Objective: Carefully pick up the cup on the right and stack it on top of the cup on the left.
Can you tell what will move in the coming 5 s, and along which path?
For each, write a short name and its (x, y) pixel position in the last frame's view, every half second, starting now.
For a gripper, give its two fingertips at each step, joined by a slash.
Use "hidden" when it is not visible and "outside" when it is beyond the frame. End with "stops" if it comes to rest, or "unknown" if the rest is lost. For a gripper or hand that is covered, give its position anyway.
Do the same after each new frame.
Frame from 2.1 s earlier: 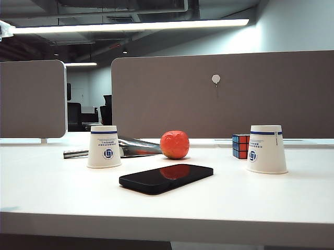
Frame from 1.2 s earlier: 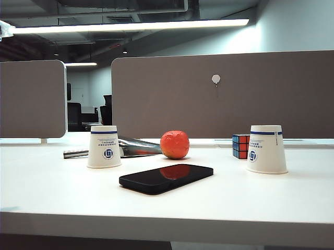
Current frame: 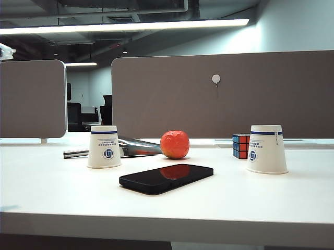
robot's left gripper: outside (4, 21)/(4, 21) outside stops
robot's right gripper: outside outside outside (272, 25)/(286, 27) (266, 40)/(288, 44) (259, 77)/(280, 82) (255, 98)/(282, 100) (251, 115)/(278, 116) (251, 122)/(278, 122) (250, 117)/(277, 117) (253, 132)/(278, 131)

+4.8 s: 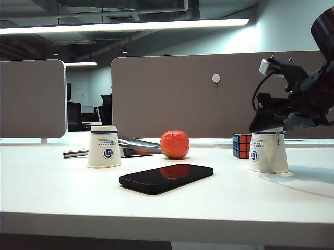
white paper cup with blue print: (268, 149) (267, 149) (267, 149) (255, 137) (226, 119) (176, 90) (143, 88) (115, 93) (105, 99) (108, 104) (101, 121)
robot's right gripper: (252, 130)/(279, 130) (254, 131)/(278, 130) (255, 131)/(276, 130) (249, 122)/(269, 123) (222, 100)/(240, 104) (167, 63)/(185, 68) (124, 65)/(144, 70) (105, 69)/(126, 74) (97, 81)/(118, 85) (102, 87)/(123, 90) (89, 104)/(111, 106)

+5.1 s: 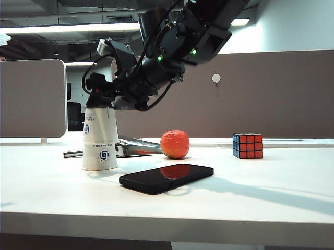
white paper cup with blue print: (100, 123) (100, 140) stops
robot's right gripper: (89, 105)/(111, 107) (85, 114)/(114, 117) (116, 63)/(143, 71) (161, 52)/(182, 55) (196, 25)/(218, 24) (253, 16)/(278, 15) outside outside outside outside outside

